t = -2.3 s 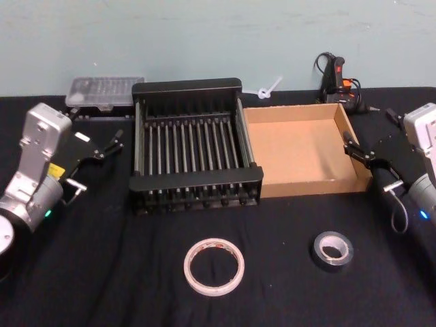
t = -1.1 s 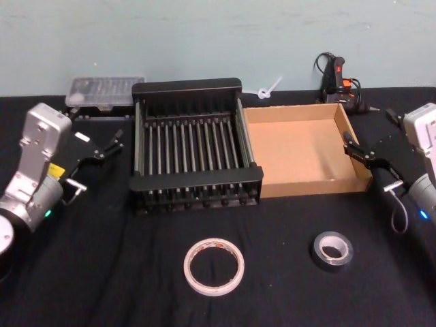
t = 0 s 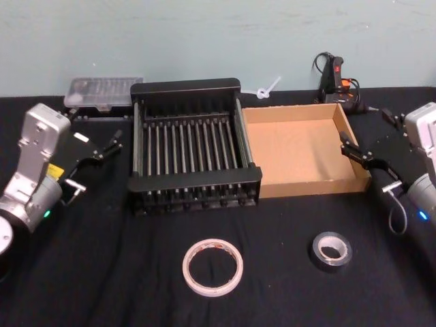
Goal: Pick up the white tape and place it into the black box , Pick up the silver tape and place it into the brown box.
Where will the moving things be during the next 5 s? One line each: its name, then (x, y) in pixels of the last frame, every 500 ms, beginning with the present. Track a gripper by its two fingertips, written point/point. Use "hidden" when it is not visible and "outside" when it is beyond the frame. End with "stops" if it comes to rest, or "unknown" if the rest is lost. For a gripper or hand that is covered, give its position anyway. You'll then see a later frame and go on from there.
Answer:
silver tape roll: (331, 251) (331, 251) (331, 251) (331, 251) (331, 251) (331, 251) (331, 251) (331, 251) (336, 247) (337, 243) (336, 227)
robot's right gripper: (343, 132)/(383, 113) (334, 142)/(373, 124) (326, 166)/(363, 147) (326, 203)/(361, 183) (329, 230)/(363, 211) (327, 238)/(360, 218) (326, 240)/(358, 220) (326, 240)/(358, 220) (332, 235)/(352, 224) (341, 232)/(347, 228) (340, 219)/(346, 215)

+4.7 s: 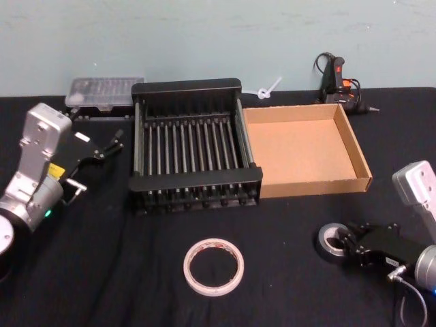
silver tape roll: (335, 243) (337, 216) (332, 171) (322, 139) (312, 138) (303, 138) (296, 139) (297, 145) (298, 151) stops
robot's right gripper: (341, 231)/(347, 227) (341, 202)/(347, 198) (337, 157)/(344, 154) (329, 127)/(335, 124) (317, 121)/(323, 118) (306, 127)/(312, 125) (305, 128)/(311, 125) (298, 129)/(316, 122) (291, 133)/(324, 120) stops

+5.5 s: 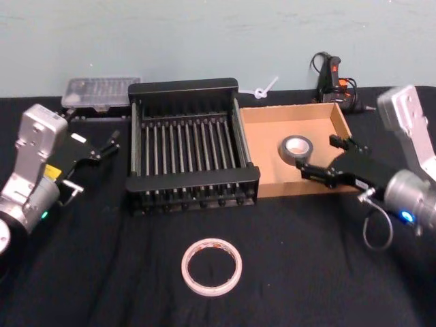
robot's right gripper: (300, 160)/(333, 141) (295, 202)/(324, 176) (262, 224)/(287, 195) (231, 239)/(252, 205) (214, 251)/(233, 216) (211, 263)/(229, 228) (211, 264)/(228, 230) (211, 263)/(228, 230) (214, 255)/(224, 237) (220, 248)/(222, 244) (221, 246)/(223, 242)

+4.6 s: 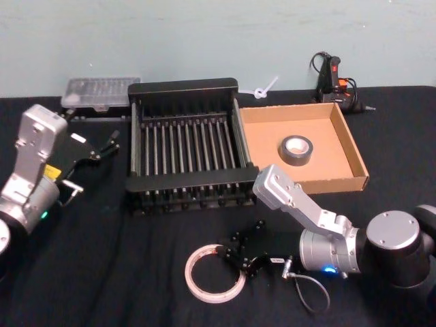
white tape roll: (215, 273) (218, 265) (222, 244) (221, 198) (215, 158) (208, 128) (202, 123) (203, 136) (203, 149) (204, 154) (204, 154)
robot's right gripper: (220, 248)/(222, 244) (221, 245)/(223, 241) (228, 218)/(230, 214) (230, 171)/(232, 168) (225, 133)/(228, 130) (220, 109)/(223, 107) (215, 108)/(218, 106) (214, 111)/(218, 109) (209, 113)/(220, 107) (202, 117)/(226, 103) (202, 114)/(231, 97)

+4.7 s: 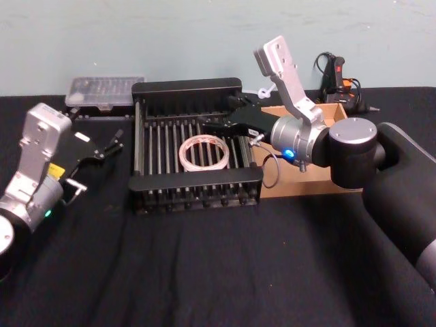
robot's right gripper: (200, 118)/(228, 101) (208, 111)/(238, 93) (246, 115)/(278, 97) (278, 128)/(312, 111) (301, 122)/(338, 109) (312, 118)/(349, 106) stops

